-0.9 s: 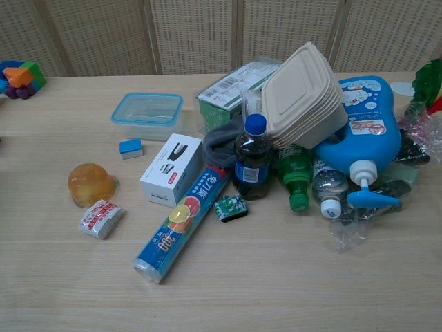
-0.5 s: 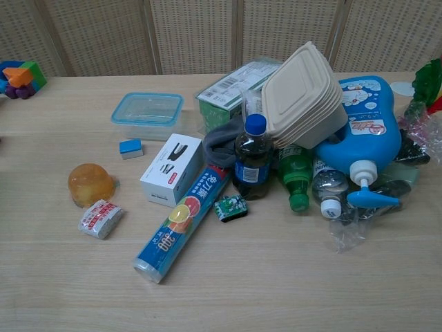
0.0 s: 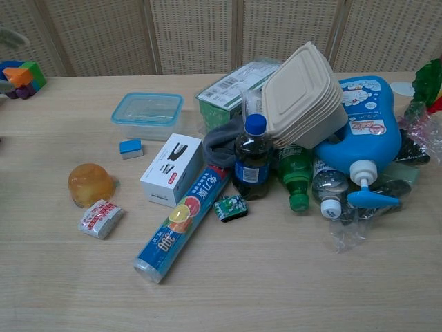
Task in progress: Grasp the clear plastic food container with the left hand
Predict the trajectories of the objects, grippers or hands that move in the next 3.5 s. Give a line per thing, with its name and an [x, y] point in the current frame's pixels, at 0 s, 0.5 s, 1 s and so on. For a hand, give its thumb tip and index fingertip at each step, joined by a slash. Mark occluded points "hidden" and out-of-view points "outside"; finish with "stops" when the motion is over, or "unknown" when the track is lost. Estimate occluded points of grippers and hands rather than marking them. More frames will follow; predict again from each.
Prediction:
clear plastic food container with blue lid: [148, 116] [148, 116] [148, 116] [148, 116] [149, 117] [149, 116] [143, 95] [143, 46]
left robot hand: [12, 89]/[28, 44] [79, 111]/[95, 68] [122, 127]/[138, 86] [138, 130]/[153, 89] [148, 133]/[167, 91] [149, 133]/[168, 93] [144, 113]/[161, 72] [143, 66]/[158, 18]

